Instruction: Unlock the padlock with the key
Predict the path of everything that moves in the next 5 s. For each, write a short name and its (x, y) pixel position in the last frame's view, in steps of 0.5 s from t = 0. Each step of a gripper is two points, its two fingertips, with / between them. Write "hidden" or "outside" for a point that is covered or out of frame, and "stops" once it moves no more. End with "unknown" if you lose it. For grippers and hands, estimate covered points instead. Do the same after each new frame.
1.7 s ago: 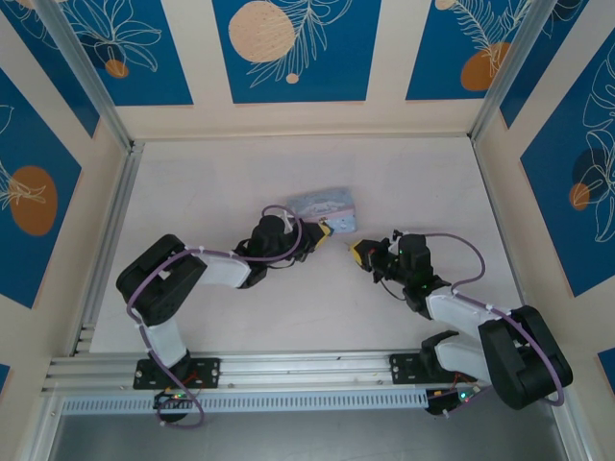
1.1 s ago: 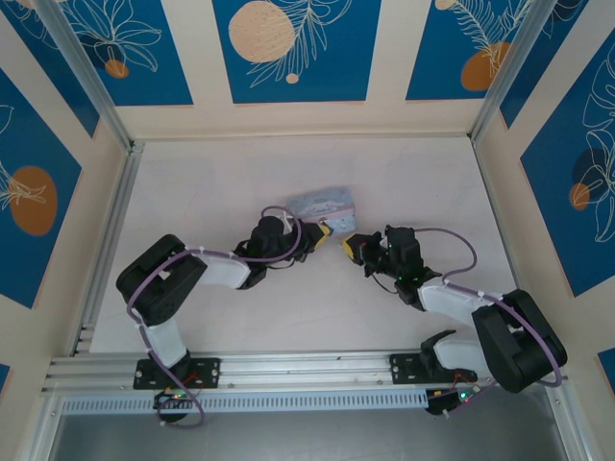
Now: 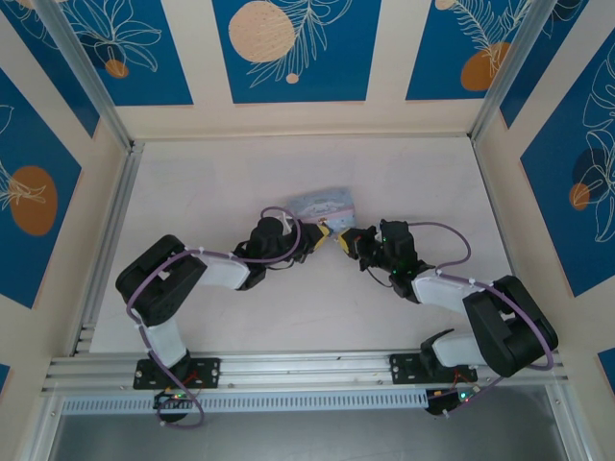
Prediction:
robot's right gripper: (340, 235)/(340, 235) (342, 236)/(342, 237) (343, 238)/(343, 238) (341, 235)/(341, 235) (340, 236)/(340, 236) (337, 238)/(337, 238) (347, 236)/(347, 236) (348, 245)/(348, 246) (343, 238)/(343, 238) stops

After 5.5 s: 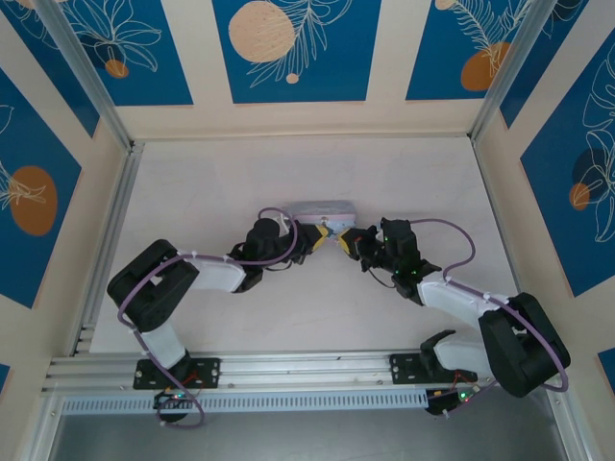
small silver key: (336, 237) (338, 238) (339, 240) (338, 239) (337, 237) (336, 236) (335, 236) (341, 240) stops
robot's right gripper: (340, 235)/(340, 235) (342, 239)/(342, 240) (343, 239)/(343, 240) (342, 237)/(342, 237) (341, 236)/(341, 236) (339, 231)/(339, 232) (339, 235)/(339, 235) (344, 238)/(344, 238) (351, 242)/(351, 242) stops

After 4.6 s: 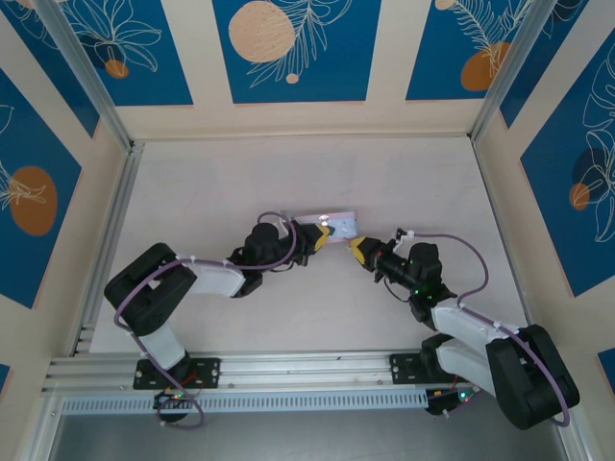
small silver key: (349, 244) (345, 241) (341, 239) (339, 238) (337, 237) (338, 236) (340, 237) (345, 238) (343, 240) stops
robot's right gripper: (353, 242)/(353, 242) (350, 239)/(350, 239) (346, 238)/(346, 238) (343, 236)/(343, 237) (342, 237)/(342, 237) (342, 237)/(342, 237) (344, 236)/(344, 236) (349, 237)/(349, 237) (347, 242)/(347, 242) stops

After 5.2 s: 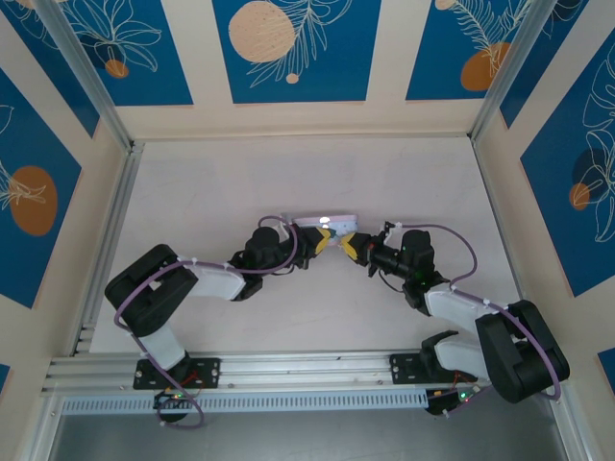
light blue and pink tin box: (324, 230) (323, 224) (322, 214) (321, 211) (322, 211) (324, 216) (334, 235) (336, 239) (336, 239) (336, 233) (338, 226)
small padlock: (331, 232) (328, 224) (324, 211) (322, 206) (322, 206) (325, 219) (332, 266) hidden hidden hidden hidden
small silver key: (338, 240) (339, 238) (339, 236) (345, 231) (355, 231) (362, 233) (374, 241) (376, 254) (377, 239) (372, 227) (370, 225)
robot's left gripper: (328, 236)/(328, 236) (328, 235)/(328, 235) (331, 235)/(331, 235) (321, 244)/(322, 240) (303, 193)/(326, 183) (305, 204)/(333, 201) (304, 272)/(332, 272) (302, 260)/(332, 261) (308, 267)/(335, 276) (317, 261)/(341, 271) (328, 254)/(350, 262)
robot's right gripper: (343, 239)/(343, 240) (342, 238)/(342, 238) (343, 234)/(343, 234) (350, 231)/(350, 231) (359, 233)/(359, 233) (364, 234)/(364, 234) (380, 243)/(380, 243) (378, 260)/(378, 260) (382, 243)/(382, 243) (373, 226)/(373, 226) (372, 227)/(372, 227)

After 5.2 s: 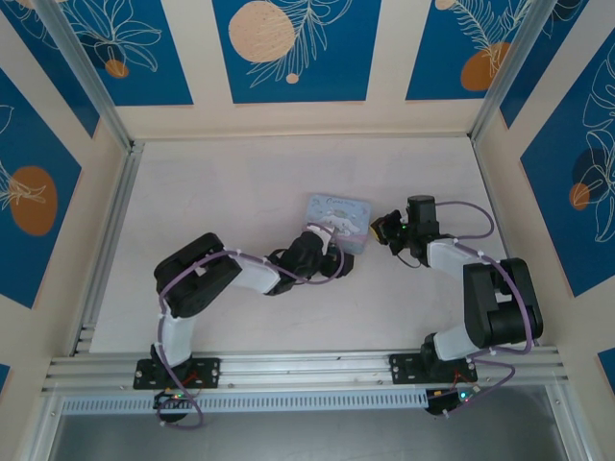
light blue and pink tin box: (338, 224) (336, 220) (335, 219) (335, 217) (340, 215) (347, 213) (353, 215) (356, 218) stops
small silver key: (370, 226) (368, 225) (368, 223) (377, 221) (376, 239) (369, 252) (366, 257) (367, 256) (365, 252) (363, 248) (361, 246)
robot's left gripper: (331, 251)/(352, 258) (341, 247)/(359, 248) (343, 245)/(355, 243) (345, 242)/(346, 242) (346, 241)/(347, 241) (350, 240)/(351, 239) (352, 242)/(353, 241) (355, 239)/(356, 238) stops
robot's right gripper: (372, 227)/(372, 227) (371, 224)/(371, 224) (370, 223)/(371, 223) (374, 221)/(374, 222) (378, 239)/(378, 239) (372, 252)/(372, 252) (370, 258)/(370, 258) (369, 258)/(369, 258) (368, 255)/(368, 255) (366, 249)/(366, 250) (364, 246)/(364, 246)

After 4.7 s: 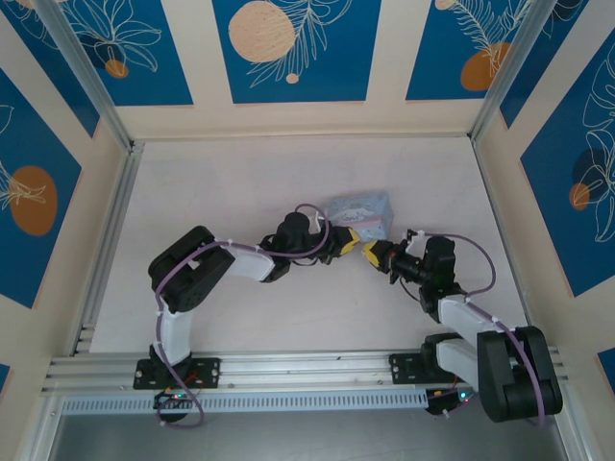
light blue and pink tin box: (358, 218) (358, 218) (358, 218) (355, 221) (322, 227) (309, 231) (312, 227) (318, 226) (321, 226) stops
small padlock: (356, 235) (356, 235) (356, 234) (350, 238) (322, 240) (310, 241) (315, 238) (319, 238) stops
small silver key: (362, 247) (359, 246) (358, 245) (357, 243) (345, 250) (330, 255) (328, 255) (332, 253) (332, 255) (330, 254) (328, 253)
robot's left gripper: (358, 241)/(358, 239) (357, 240)/(358, 239) (358, 239)/(358, 238) (352, 242)/(353, 241) (322, 244)/(322, 243) (311, 246)/(312, 245) (318, 241)/(318, 239) (321, 242)/(321, 241) stops
robot's right gripper: (365, 246)/(365, 246) (363, 246)/(363, 246) (363, 244)/(363, 244) (361, 242)/(361, 242) (354, 248)/(354, 248) (333, 255)/(333, 256) stops

